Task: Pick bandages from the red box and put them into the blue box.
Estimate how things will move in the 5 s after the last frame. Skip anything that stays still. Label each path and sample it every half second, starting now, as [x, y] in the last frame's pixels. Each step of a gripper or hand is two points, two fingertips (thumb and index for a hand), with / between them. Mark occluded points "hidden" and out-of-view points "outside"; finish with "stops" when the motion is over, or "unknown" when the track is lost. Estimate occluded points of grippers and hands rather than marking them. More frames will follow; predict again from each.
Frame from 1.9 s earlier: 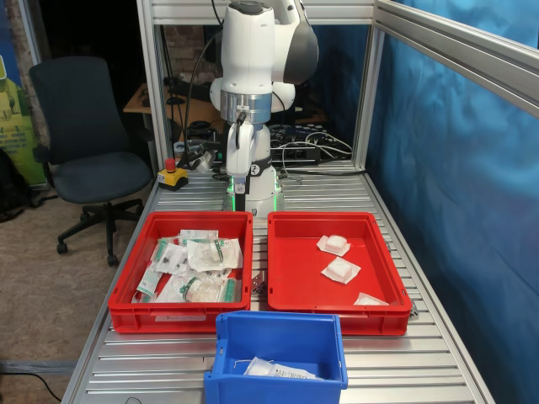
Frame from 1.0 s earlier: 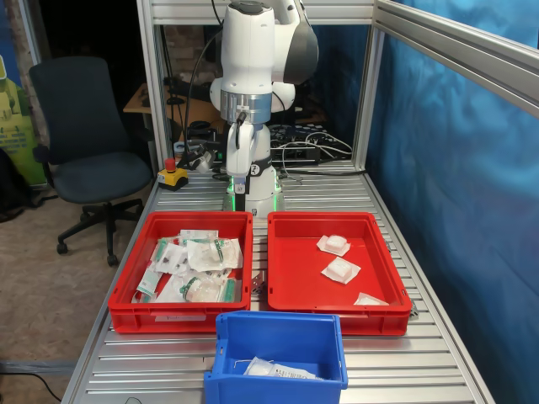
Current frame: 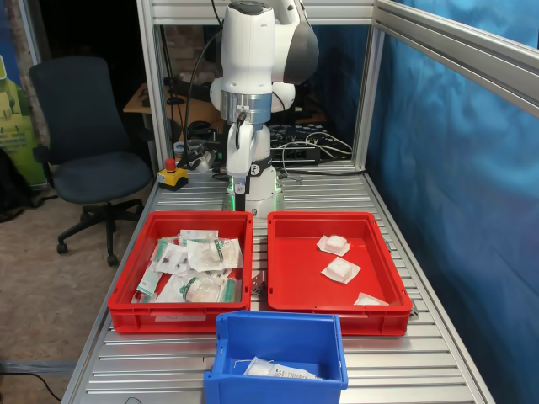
gripper: [243, 187]/[238, 203] [243, 187]/[238, 203] [243, 187]/[238, 203] [256, 196]/[254, 216] [276, 214]/[279, 234] [282, 225]/[288, 245] [294, 238]/[302, 258] [303, 244]/[314, 264] [313, 246]/[326, 267] [319, 260]/[333, 281] [326, 263]/[341, 284]

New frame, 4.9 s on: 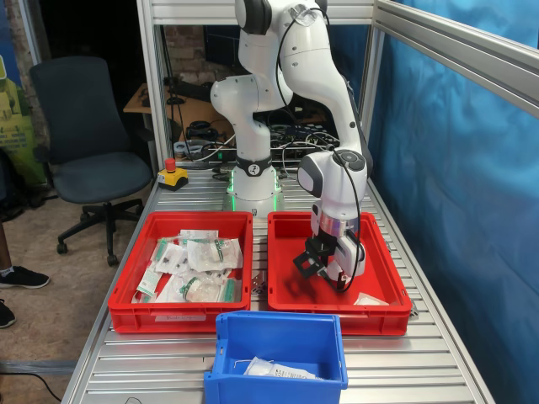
white packaged bandage: [340, 270] [340, 270] [340, 270] [340, 270] [340, 270] [339, 269] [337, 267] [334, 266] [332, 266] [303, 266] [288, 248]
gripper: [324, 263]/[339, 284] [329, 262]/[346, 283] [330, 263]/[347, 282] [330, 263]/[347, 282] [329, 261]/[346, 280] [330, 261]/[344, 277] [332, 264]/[340, 272] [334, 266]/[337, 269] [330, 266]/[333, 270] [304, 267]/[306, 271] [282, 250]/[283, 255]

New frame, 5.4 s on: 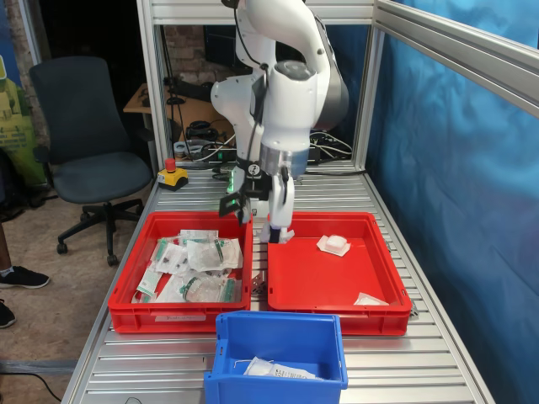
white packaged bandage: [276, 233] [267, 231] [266, 265] [259, 304] [256, 316] [256, 316] [250, 347] [247, 361] stops
gripper: [273, 233]/[274, 237] [263, 230]/[262, 233] [263, 266]/[262, 270] [256, 304]/[255, 308] [254, 314]/[253, 319] [254, 313]/[253, 318] [254, 310]/[253, 321] [254, 306]/[252, 326] [256, 305]/[254, 327] [280, 295]/[283, 317] [297, 255]/[300, 274]

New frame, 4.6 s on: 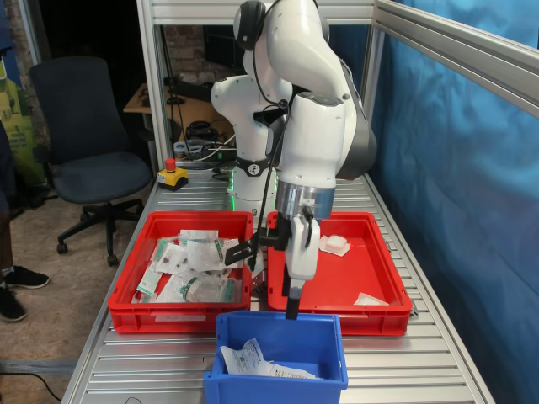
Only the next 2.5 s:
hand on the left: outside outside [13, 55]/[24, 60] [21, 61]/[31, 70] [29, 67]/[38, 80] [34, 71]/[42, 86]
hand on the right: outside outside [15, 47]/[25, 57] [53, 67]/[62, 75] [90, 87]/[98, 92] [113, 98]/[120, 103]
gripper: [286, 290]/[289, 310] [297, 248]/[300, 266] [276, 205]/[277, 222] [253, 185]/[250, 200] stops

